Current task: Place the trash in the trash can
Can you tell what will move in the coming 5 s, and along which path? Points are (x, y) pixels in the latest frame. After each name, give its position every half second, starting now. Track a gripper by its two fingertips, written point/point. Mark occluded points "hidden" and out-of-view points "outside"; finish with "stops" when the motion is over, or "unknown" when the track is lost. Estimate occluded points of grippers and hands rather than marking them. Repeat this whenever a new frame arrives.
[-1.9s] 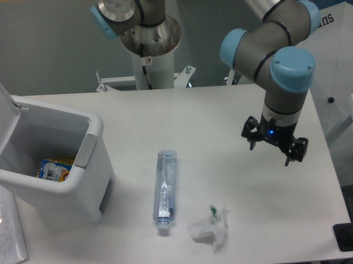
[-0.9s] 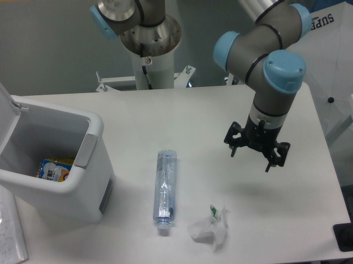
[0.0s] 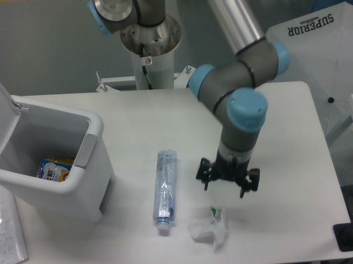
crumpled white plastic wrapper: (210, 228) (210, 228) (210, 230) (206, 235) (195, 234) (155, 219) (103, 187) (47, 146) hidden hidden hidden
gripper: (239, 192)/(206, 185) (233, 221)/(202, 216) (233, 228)/(204, 223) (216, 232)/(213, 232) (216, 229)/(216, 229) (174, 219)/(174, 219) (116, 183)/(116, 183) (60, 146)/(60, 146) (66, 144)/(25, 122) (107, 150)/(63, 132) (169, 183)/(127, 171)

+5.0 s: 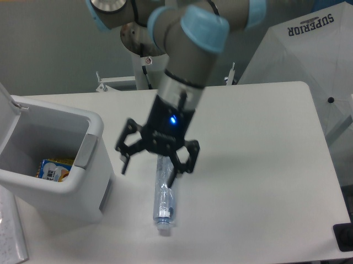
clear plastic bottle: (165, 191) (165, 191) (165, 191) hidden hidden (164, 194) (162, 190) (153, 199) (129, 192) (76, 159) (44, 142)
gripper: (169, 183)/(127, 171) (185, 218)/(149, 212) (180, 231)/(146, 227) (179, 229)/(148, 226) (176, 230)/(150, 227) (167, 228)/(159, 227) (162, 228)/(157, 228) (154, 233)/(148, 233) (126, 234)/(116, 231) (65, 172)/(54, 166) outside

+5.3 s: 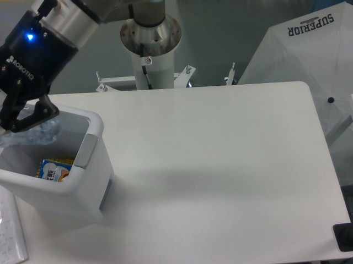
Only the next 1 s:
clear plastic bottle: (26, 133) (34, 146) (43, 154)
gripper: outside (0, 155)/outside (68, 158)/(23, 124)

